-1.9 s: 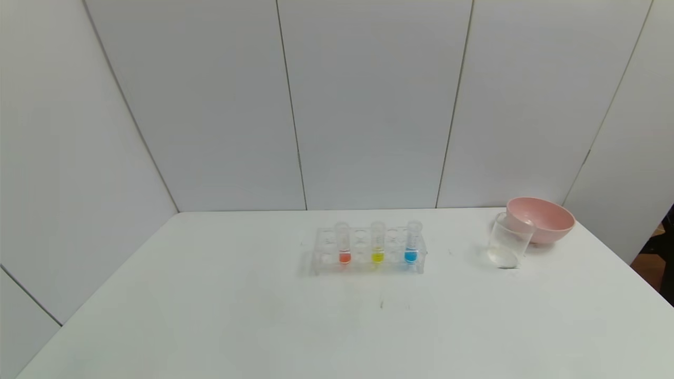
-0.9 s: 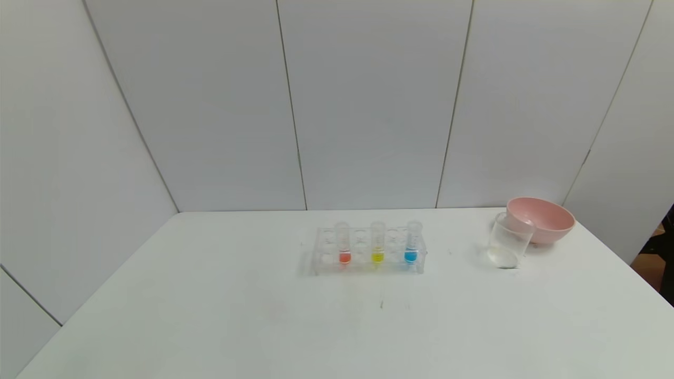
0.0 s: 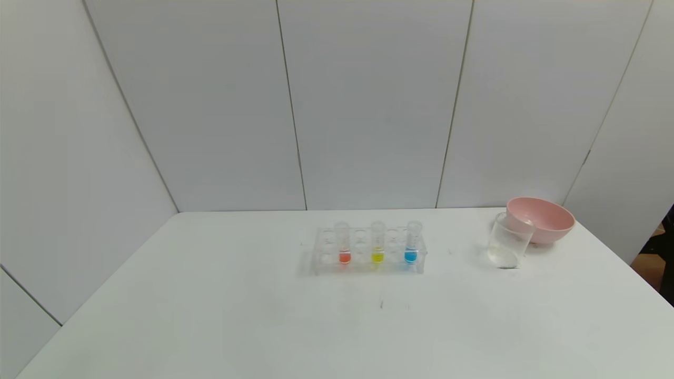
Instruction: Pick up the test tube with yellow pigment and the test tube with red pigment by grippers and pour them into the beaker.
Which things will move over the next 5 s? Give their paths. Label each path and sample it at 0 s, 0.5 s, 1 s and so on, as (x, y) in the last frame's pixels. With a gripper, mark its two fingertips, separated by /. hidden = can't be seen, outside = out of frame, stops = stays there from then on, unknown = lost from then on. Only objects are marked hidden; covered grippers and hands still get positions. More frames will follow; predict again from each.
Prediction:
robot's right gripper: outside (627, 287)/outside (519, 281)/(568, 268) (445, 272)/(501, 259) (381, 272)/(438, 259) (344, 266)/(398, 255) (320, 260)/(370, 250) (313, 250)/(360, 242) (320, 236)/(364, 232) (325, 239)/(367, 235) (326, 239)/(367, 235)

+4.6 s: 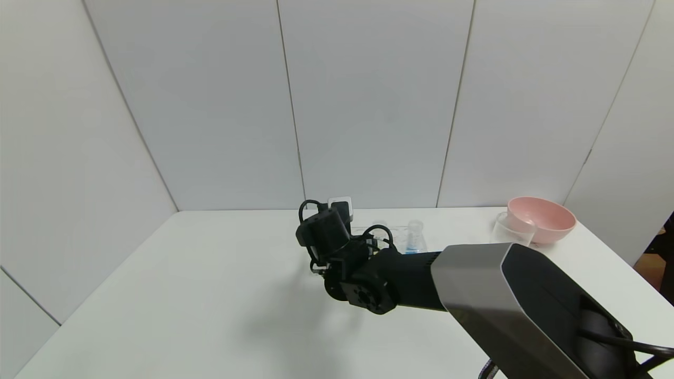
test tube with red pigment: hidden hidden hidden hidden hidden hidden hidden hidden (431, 262) (506, 262) (552, 241)
robot's right gripper: (325, 239)/(367, 235) (325, 239)/(367, 235) (324, 239)/(364, 235) (339, 236)/(350, 235) (340, 235)/(351, 234) (339, 216)/(351, 214) (339, 200)/(352, 198) (350, 225)/(363, 222) (398, 253)/(412, 247) (493, 258)/(505, 250) (541, 239)/(551, 230)

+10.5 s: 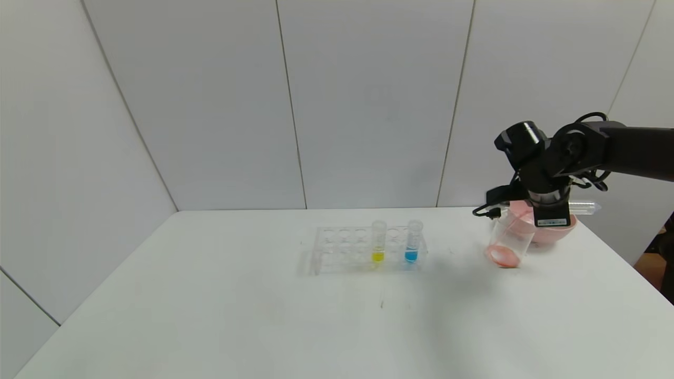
test tube with red pigment: (559, 211) (559, 214) (561, 212) (567, 207) (573, 202) (588, 196) (612, 176) (587, 165) (550, 183) (539, 192) (537, 200)
robot's right gripper: (551, 214)/(550, 202) (553, 218)/(550, 206) (553, 215)/(550, 203) (550, 210)/(548, 198) (550, 200)/(557, 190) (573, 190)/(584, 186) (601, 167)/(612, 165) (577, 156)/(588, 155) (544, 176)/(554, 175) (537, 183)/(547, 183) (533, 188)/(543, 188)

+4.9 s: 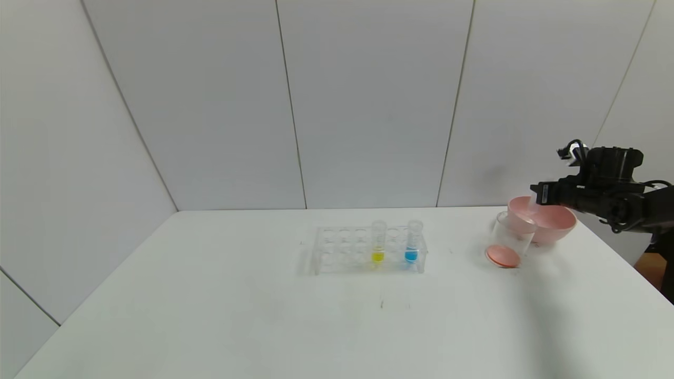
test tube with red pigment: (536, 197) (540, 207) (545, 218) hidden hidden hidden (547, 222) (547, 222) (547, 222) hidden hidden
robot's right gripper: (533, 187)/(543, 187) (529, 186)/(550, 185) (525, 178)/(556, 177) (507, 172)/(545, 169) (481, 196)/(529, 189) (456, 243)/(515, 239) (415, 272)/(478, 263) (372, 270)/(430, 261) (351, 255)/(405, 251) (353, 240)/(399, 238) (355, 231)/(398, 229)

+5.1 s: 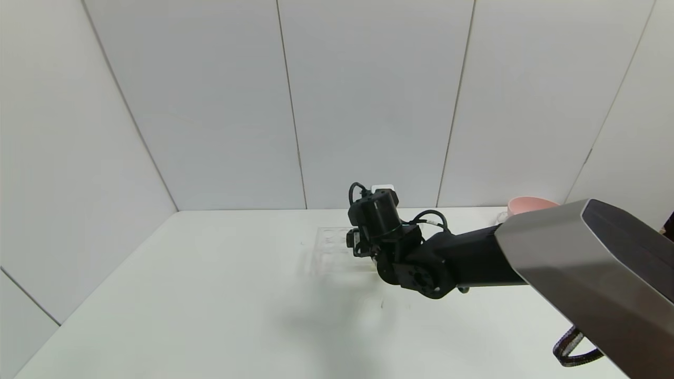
test tube with yellow pigment: hidden hidden hidden hidden hidden (379, 214) (400, 231) (457, 236) (543, 223) (591, 219) (598, 217)
robot's right gripper: (355, 232)/(397, 230) (355, 232)/(397, 230) (368, 232)/(386, 231) (371, 232)/(383, 231) (370, 219)/(383, 218) (373, 204)/(386, 203) (387, 216)/(401, 214) (441, 226)/(453, 221) (530, 217)/(541, 210) (574, 214)/(583, 206) (577, 215)/(585, 206)

